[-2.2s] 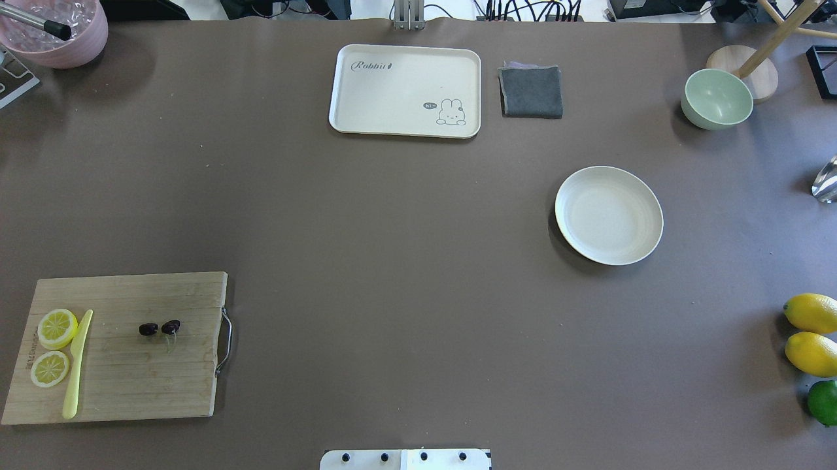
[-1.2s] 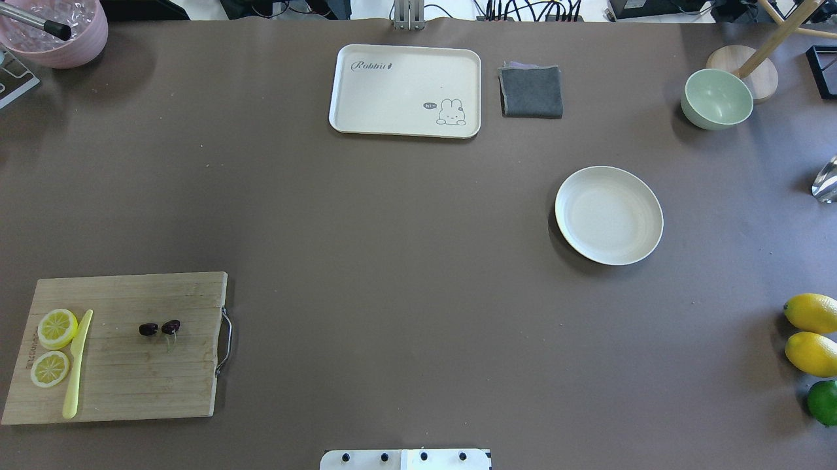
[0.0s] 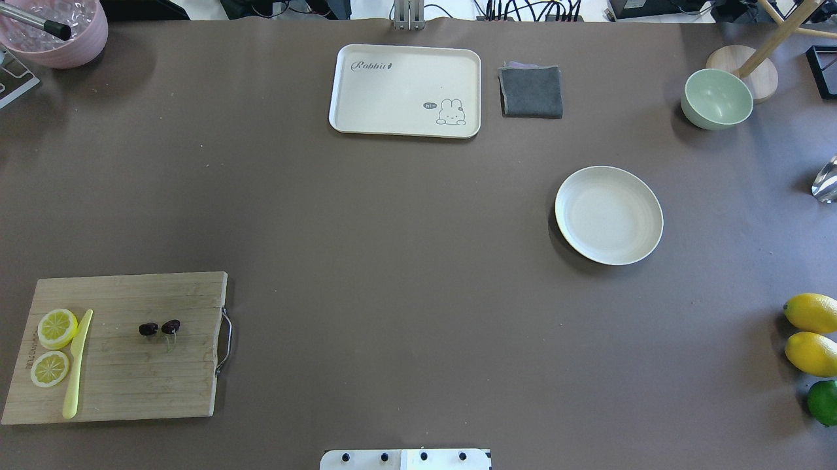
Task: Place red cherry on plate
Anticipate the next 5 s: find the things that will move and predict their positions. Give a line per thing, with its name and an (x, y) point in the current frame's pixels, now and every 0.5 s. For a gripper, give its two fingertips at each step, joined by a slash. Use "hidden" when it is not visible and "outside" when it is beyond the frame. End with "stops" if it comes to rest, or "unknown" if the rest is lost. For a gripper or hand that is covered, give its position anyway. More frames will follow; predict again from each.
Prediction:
round cream plate: (608, 215) (608, 215) (608, 215) (608, 215) (608, 215) (608, 215) (607, 215) (594, 212) (529, 208) (466, 215) (432, 248)
robot's left gripper: outside outside outside outside outside outside outside outside outside/(22, 187) (71, 242)/(123, 238) (133, 301)/(183, 306)
robot's right gripper: outside outside outside (805, 201)/outside (710, 191)/(754, 186) (651, 198)/(691, 194) (641, 208)/(662, 207) (642, 206)/(646, 206) (590, 193)/(592, 194) (513, 221)/(515, 222) (480, 255)/(482, 255)

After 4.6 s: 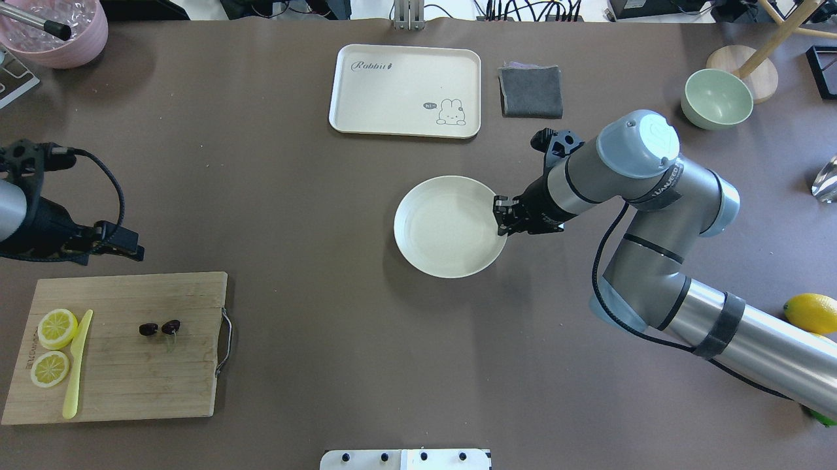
round cream plate: (450, 226) (426, 256) (414, 273) (404, 290) stops
pair of dark red cherries: (160, 329) (160, 329) (160, 329) (160, 329) (160, 329) (160, 329) (160, 329) (161, 330) (202, 322) (298, 303) (354, 300)
robot's left gripper: (90, 259)/(142, 256) (141, 308)/(189, 318) (148, 300)/(189, 321) (149, 296)/(189, 319) (156, 301)/(190, 321) (156, 311)/(187, 329) (162, 321)/(185, 336) (170, 324)/(179, 329) (211, 314)/(220, 319) (316, 295)/(325, 297) (371, 294)/(379, 296)
robot's right gripper: (500, 232)/(502, 232) (475, 261)/(477, 261) (461, 281)/(463, 282) (456, 291)/(458, 291) (453, 292)/(457, 292) (439, 285)/(474, 290) (437, 282)/(482, 290) (438, 280)/(483, 288) (487, 242)/(532, 254) (588, 207)/(631, 216) (672, 211)/(714, 214)

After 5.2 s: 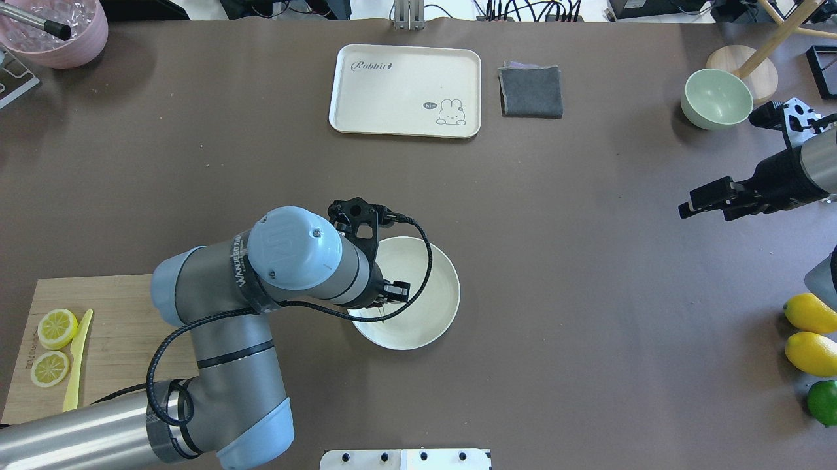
pair of dark red cherries: (374, 299) (389, 306) (396, 310) stops
robot's left gripper: (378, 295)/(386, 297) (390, 300)/(398, 302) (382, 296)/(416, 302) (343, 259)/(390, 266) (183, 189)/(230, 207) outside outside outside outside outside outside
robot's right gripper: (681, 213)/(722, 216) (693, 220)/(735, 221) (697, 222)/(739, 224) (718, 222)/(760, 222) (784, 227)/(827, 221) outside outside outside outside outside outside

